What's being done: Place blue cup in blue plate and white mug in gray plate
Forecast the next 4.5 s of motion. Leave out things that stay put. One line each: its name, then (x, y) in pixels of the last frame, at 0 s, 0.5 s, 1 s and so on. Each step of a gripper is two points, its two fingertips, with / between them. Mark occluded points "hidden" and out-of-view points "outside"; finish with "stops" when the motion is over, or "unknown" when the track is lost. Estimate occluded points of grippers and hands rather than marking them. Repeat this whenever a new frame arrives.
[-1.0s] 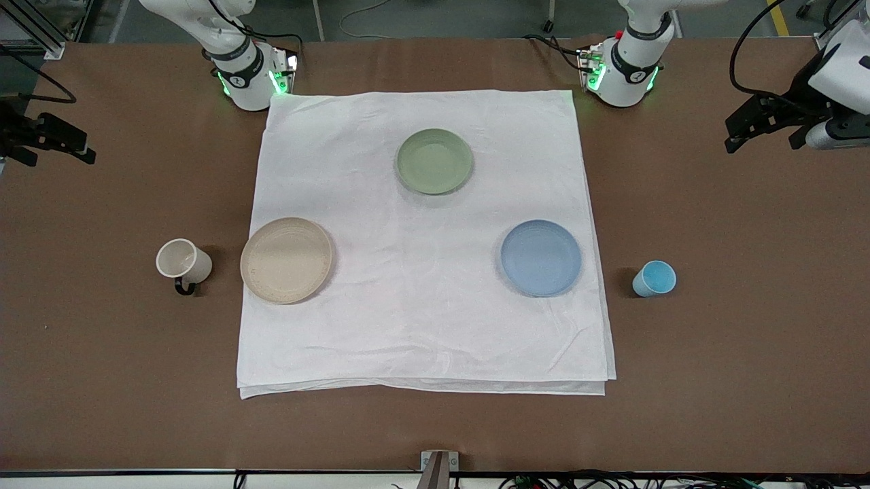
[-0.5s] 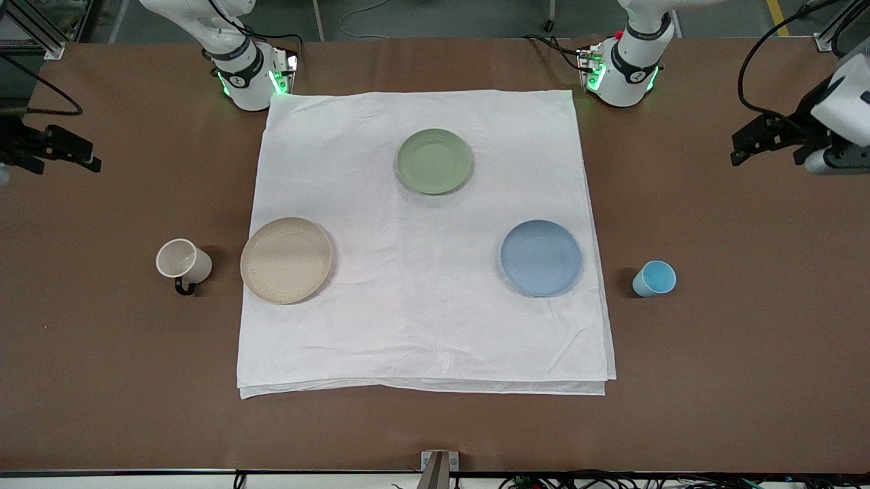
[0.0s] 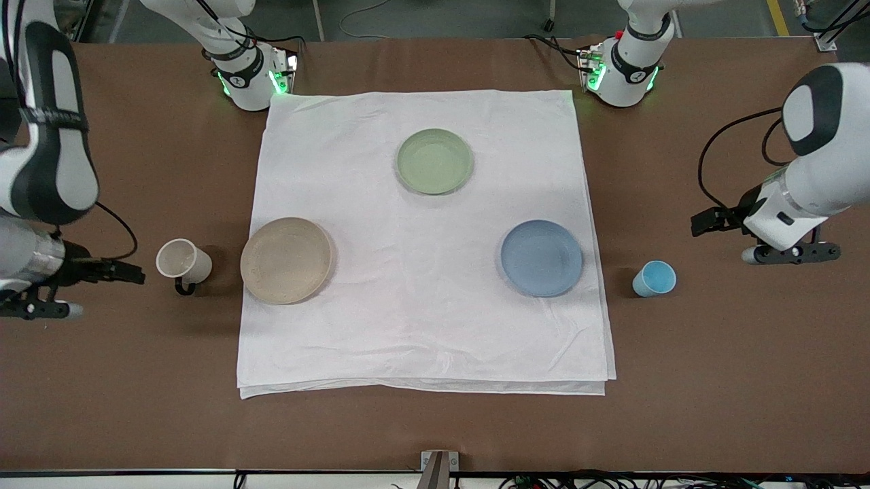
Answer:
white mug with black handle: (183, 264) (184, 263) (193, 256) (207, 248) (265, 242) (280, 241) stops
blue cup: (654, 278) (654, 278) (653, 278) (649, 277) (613, 265) (585, 259) (559, 254) (546, 251) stops
robot's left gripper: (695, 232)/(740, 230) (665, 259)/(702, 256) (661, 275)/(688, 272) (667, 279)/(669, 278) (641, 268)/(642, 268) (568, 245)/(569, 245) (556, 254)/(568, 250) (613, 255)/(654, 240) (721, 224)/(778, 215) (763, 168)/(825, 165)
robot's right gripper: (97, 276)/(140, 277) (160, 296)/(192, 298) (184, 282)/(195, 283) (205, 272)/(208, 272) (276, 261)/(279, 262) (266, 268)/(287, 273) (181, 259)/(223, 263) (69, 230)/(120, 233) (57, 221)/(111, 223) (49, 204)/(103, 204)

